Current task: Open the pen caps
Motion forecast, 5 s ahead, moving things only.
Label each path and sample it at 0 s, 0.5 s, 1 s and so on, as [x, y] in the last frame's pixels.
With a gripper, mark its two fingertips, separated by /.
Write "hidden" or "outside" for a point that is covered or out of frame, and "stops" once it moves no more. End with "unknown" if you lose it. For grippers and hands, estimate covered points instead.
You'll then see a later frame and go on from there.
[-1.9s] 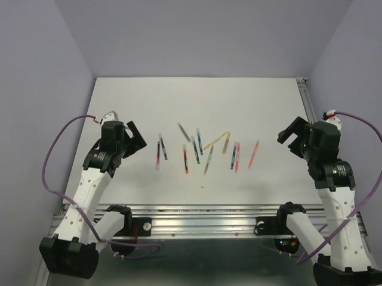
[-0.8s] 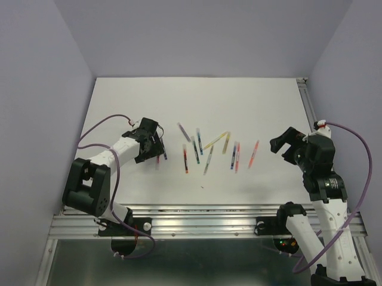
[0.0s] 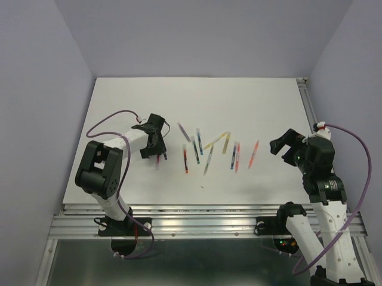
pink and black pen: [158, 154] [157, 154] [157, 153] [175, 148] [193, 144] [211, 132] [213, 129] [212, 129] [198, 115] [173, 109] [144, 115]
clear pinkish pen cap: [158, 166] [158, 166] [159, 165] [178, 161] [197, 157] [215, 145] [217, 142] [215, 142] [215, 158] [214, 168] hidden
robot's left gripper: [149, 156]/[160, 153] [155, 152]/[158, 151] [155, 151]/[156, 150] [154, 146]/[155, 145] [192, 150]/[193, 149] [207, 125]/[209, 125] [209, 122]/[210, 121] [209, 122]/[210, 122] [208, 116]/[209, 115] [177, 100]/[178, 100] [140, 113]/[142, 112]
robot's right gripper: [272, 141]/[290, 150] [271, 143]/[290, 152] [269, 148]/[288, 156] [245, 160]/[255, 162] [243, 158]/[247, 160] [233, 146]/[239, 149] [213, 143]/[220, 144] [209, 144]/[210, 144] [211, 147]/[212, 147] [212, 173]/[212, 173] [216, 170]/[217, 170]

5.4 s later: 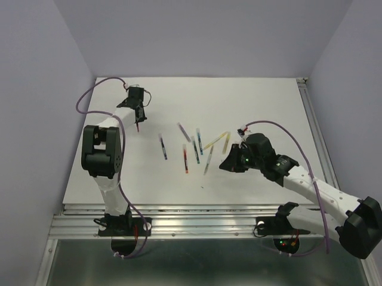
pink and black pen: [137, 121] [137, 111] [140, 117] stops
robot's left gripper: [136, 120]/[137, 120] [137, 110]/[138, 110] [136, 116]/[142, 116] [131, 113]/[147, 111] [131, 138]/[147, 130] [136, 149]/[152, 139] [135, 148]/[151, 138] [136, 149]/[152, 139] [139, 152]/[154, 143] [147, 152]/[162, 144] [156, 149]/[167, 145]
robot's right gripper: [219, 167]/[220, 167] [222, 164]/[224, 165] [224, 164]/[226, 164] [226, 165]/[228, 165] [216, 166]/[218, 166] [234, 149]/[236, 149] [255, 116]/[257, 116] [250, 111]/[252, 111] [245, 112]/[254, 113] [249, 118]/[267, 123] [248, 140]/[265, 145]

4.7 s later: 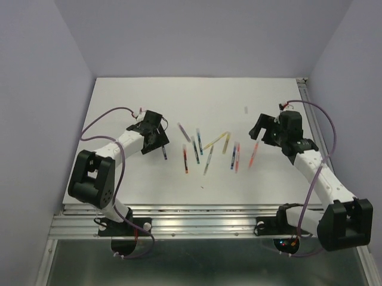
dark purple pen: [164, 148] [164, 148] [166, 150] [202, 156] [213, 164] [217, 166] [214, 165] [203, 181] [177, 148] [151, 122] [145, 120]
clear purplish pen cap: hidden hidden hidden [207, 139] [219, 147] [222, 149] [221, 148] [227, 132] [247, 122] [258, 116] [254, 119]
robot's left gripper: [151, 149]/[164, 143] [160, 149]/[166, 146] [165, 150]/[165, 150] [202, 154]/[202, 155] [217, 164]/[217, 164] [217, 164]/[218, 165] [215, 165]/[215, 165] [203, 183]/[203, 183] [178, 148]/[178, 148] [151, 121]/[151, 121] [146, 120]/[146, 120]
robot's right gripper: [249, 132]/[267, 137] [248, 142]/[265, 146] [244, 146]/[259, 149] [235, 149]/[243, 149] [215, 151]/[223, 150] [216, 147]/[219, 147] [217, 144]/[218, 144] [227, 122]/[229, 123] [245, 118]/[247, 118] [258, 114]/[260, 115] [254, 117]/[256, 117]

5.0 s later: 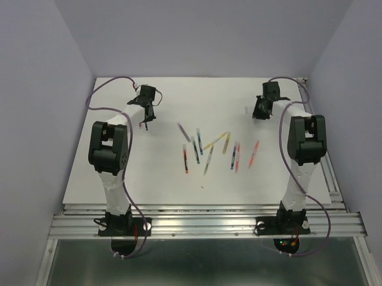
red and black pen with orange end: [186, 160] [186, 160] [186, 160] [186, 160] [186, 160] [185, 160] [182, 163] hidden hidden [187, 201] [203, 185]
robot's left gripper: [146, 120]/[146, 120] [144, 123]/[146, 123] [140, 121]/[153, 118] [165, 135]/[184, 132] [175, 148]/[191, 147] [182, 148]/[187, 148] [183, 148]/[185, 148] [187, 151]/[189, 151] [188, 157]/[189, 156] [178, 142]/[179, 142] [165, 135]/[166, 134]
robot's right gripper: [254, 117]/[256, 117] [252, 117]/[256, 118] [252, 115]/[260, 118] [257, 121]/[275, 128] [255, 138]/[272, 145] [253, 139]/[270, 146] [239, 156]/[254, 161] [199, 182]/[212, 178] [180, 177]/[188, 174] [182, 199]/[183, 198] [197, 191]/[198, 190]

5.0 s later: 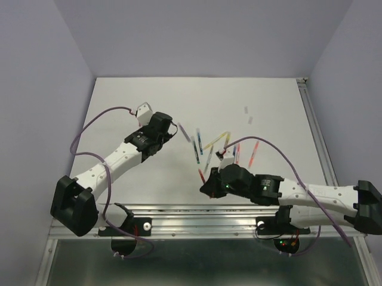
red and black pen with orange end: [205, 183] [239, 150] [232, 132] [177, 127] [158, 134] [150, 136] hidden [151, 136] stops
robot's left gripper: [163, 134]/[164, 134] [155, 131]/[156, 131] [155, 135]/[156, 135] [153, 154]/[154, 153] [149, 159]/[150, 158] [149, 159]/[150, 158] [179, 141]/[180, 141] [232, 109]/[233, 108] [243, 115]/[244, 115] [241, 116]/[247, 114] [228, 116]/[241, 113]
robot's right gripper: [200, 188]/[201, 187] [237, 153]/[239, 154] [227, 136]/[228, 136] [173, 132]/[174, 132] [154, 134]/[160, 133] [165, 138]/[174, 137] [225, 137]/[243, 144] [260, 139]/[278, 153] [262, 146]/[279, 159] [264, 145]/[280, 158] [254, 151]/[272, 162]

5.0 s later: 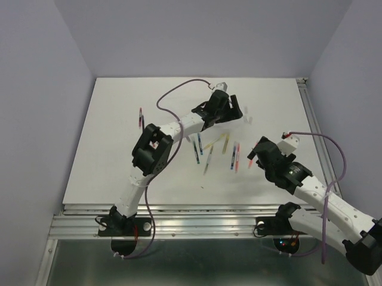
orange highlighter pen: [253, 155] [253, 155] [252, 155] [250, 154] [236, 155] [218, 171] [215, 169] [215, 169] [217, 175] [227, 183] [241, 166]
translucent orange highlighter cap: [257, 144] hidden hidden hidden [232, 140] [208, 155] [209, 154] [209, 154] hidden hidden hidden
robot's left gripper: [229, 118]/[242, 115] [204, 120]/[222, 118] [172, 142]/[188, 138] [168, 145]/[185, 140] [181, 149]/[197, 145] [197, 151]/[210, 148] [209, 151]/[210, 151] [210, 152]/[211, 151] [209, 148]/[210, 148] [187, 124]/[188, 123] [218, 115]/[219, 114]
robot's right gripper: [254, 151]/[273, 161] [247, 153]/[266, 160] [248, 153]/[258, 157] [251, 152]/[252, 153] [231, 155]/[232, 155] [214, 170]/[214, 169] [212, 167]/[212, 167] [209, 168]/[212, 167] [209, 167]/[209, 167] [221, 183]/[221, 183] [246, 152]/[247, 152]

